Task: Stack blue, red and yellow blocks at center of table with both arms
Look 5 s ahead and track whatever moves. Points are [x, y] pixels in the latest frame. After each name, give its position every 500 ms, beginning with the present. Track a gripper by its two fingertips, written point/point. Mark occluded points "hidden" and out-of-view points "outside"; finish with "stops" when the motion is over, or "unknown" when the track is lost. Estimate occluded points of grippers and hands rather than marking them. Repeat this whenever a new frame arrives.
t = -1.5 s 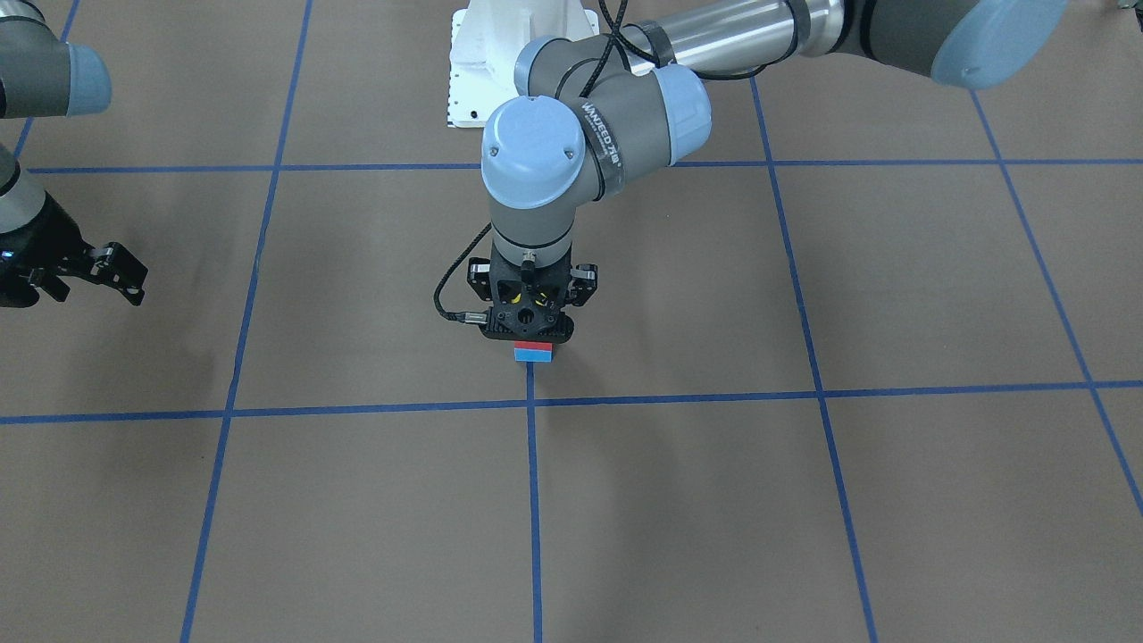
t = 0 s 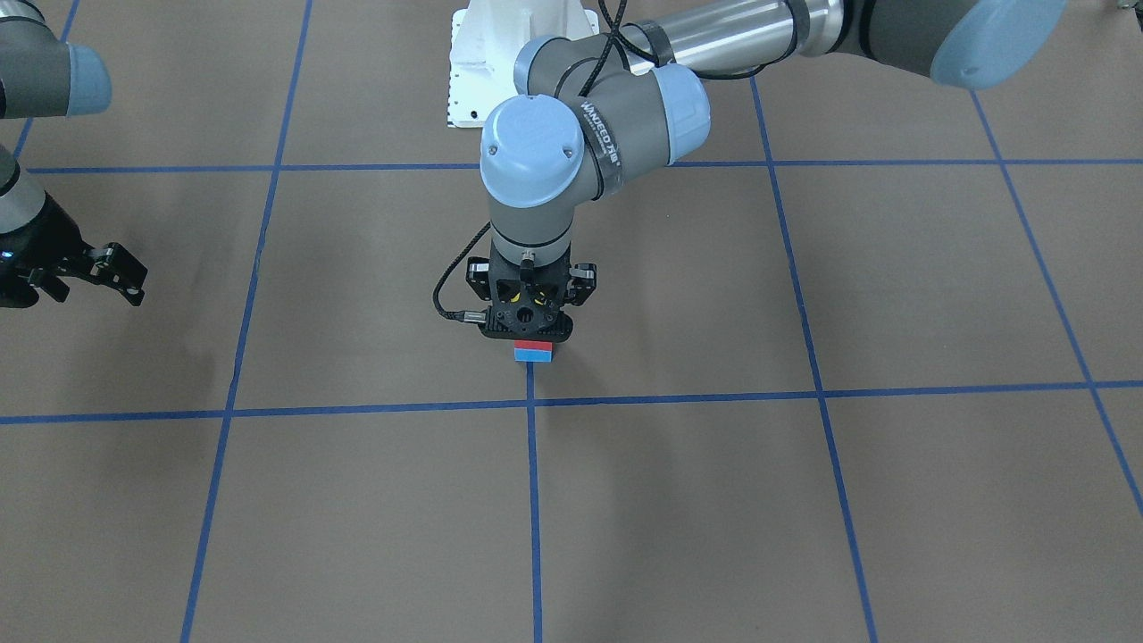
robot's left gripper: [552, 313]/[511, 310] [553, 313]/[512, 310] [552, 312]/[511, 309] [563, 310]/[499, 305] [568, 299]/[496, 293] [712, 270]/[640, 263] [939, 261]/[862, 250] [1116, 277]/[1039, 262] outside/[1119, 268] outside/[1138, 252] outside
robot's right gripper: [139, 301]/[69, 298] [139, 301]/[70, 297] [139, 301]/[70, 298] [140, 302]/[71, 298] [139, 302]/[70, 298] [111, 303]/[40, 301] [55, 303]/outside outside outside outside outside

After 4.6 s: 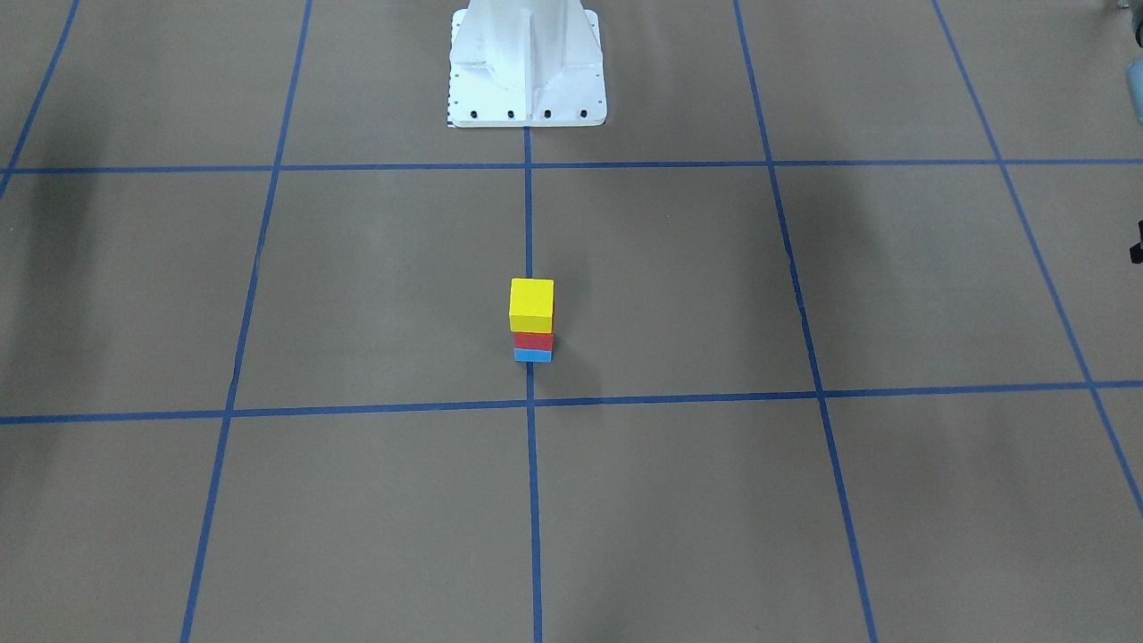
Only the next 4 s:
robot's left gripper: outside/[1139, 246] outside outside outside outside outside outside stops

